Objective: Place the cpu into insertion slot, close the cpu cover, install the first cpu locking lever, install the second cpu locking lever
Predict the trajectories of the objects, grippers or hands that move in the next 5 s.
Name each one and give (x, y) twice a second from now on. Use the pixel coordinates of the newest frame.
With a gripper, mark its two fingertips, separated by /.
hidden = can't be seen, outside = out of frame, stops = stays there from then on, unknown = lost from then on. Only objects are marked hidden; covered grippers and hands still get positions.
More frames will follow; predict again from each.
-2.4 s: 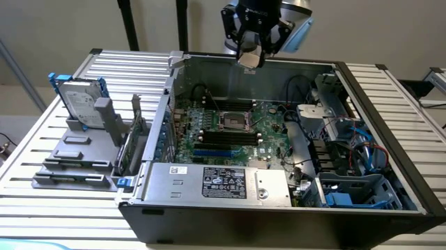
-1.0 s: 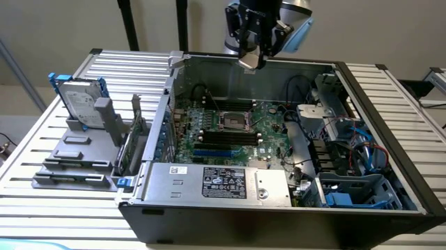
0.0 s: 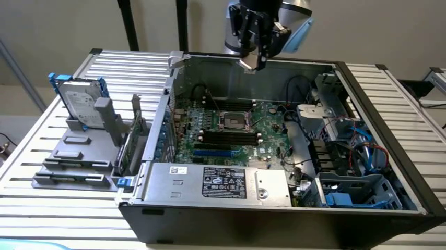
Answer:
square silver CPU: (250, 63) (250, 63) (251, 63) (251, 64) (252, 64) (252, 65) (251, 66) (250, 67) (249, 69) (247, 71) (247, 74)
gripper: (259, 68)/(245, 58) (259, 68)/(246, 59) (258, 69)/(247, 59) (258, 70)/(248, 59) (257, 71)/(249, 60) (256, 71)/(249, 60) (255, 72)/(249, 61) (252, 74)/(248, 63) (250, 75)/(247, 64) (248, 77)/(246, 66) (247, 80)/(246, 69)

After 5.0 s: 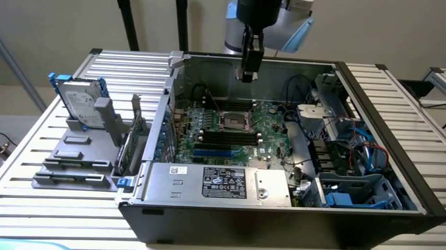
square silver CPU: (247, 74) (246, 78) (246, 81) (245, 84) (244, 87) (244, 90) (243, 94) (242, 97) (241, 100) (240, 103) (239, 105)
gripper: (247, 80)/(246, 69) (246, 84)/(245, 73) (246, 87)/(245, 76) (245, 91)/(244, 79) (244, 94)/(243, 82) (244, 97)/(243, 86) (243, 100)/(242, 89) (242, 103)/(242, 92) (241, 106)/(240, 94) (240, 109)/(239, 97) (239, 112)/(239, 100)

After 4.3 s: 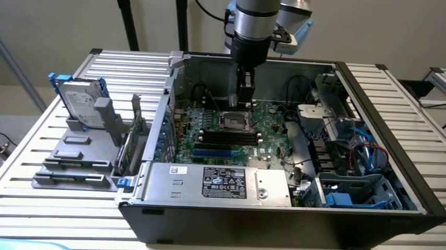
square silver CPU: (240, 101) (240, 104) (239, 107) (238, 110) (237, 113) (237, 114) (236, 116) stops
gripper: (241, 108)/(240, 96) (240, 111)/(239, 99) (239, 113)/(238, 102) (237, 116)/(236, 104) (237, 118)/(236, 106) (236, 120)/(235, 108) (236, 121)/(235, 110) stops

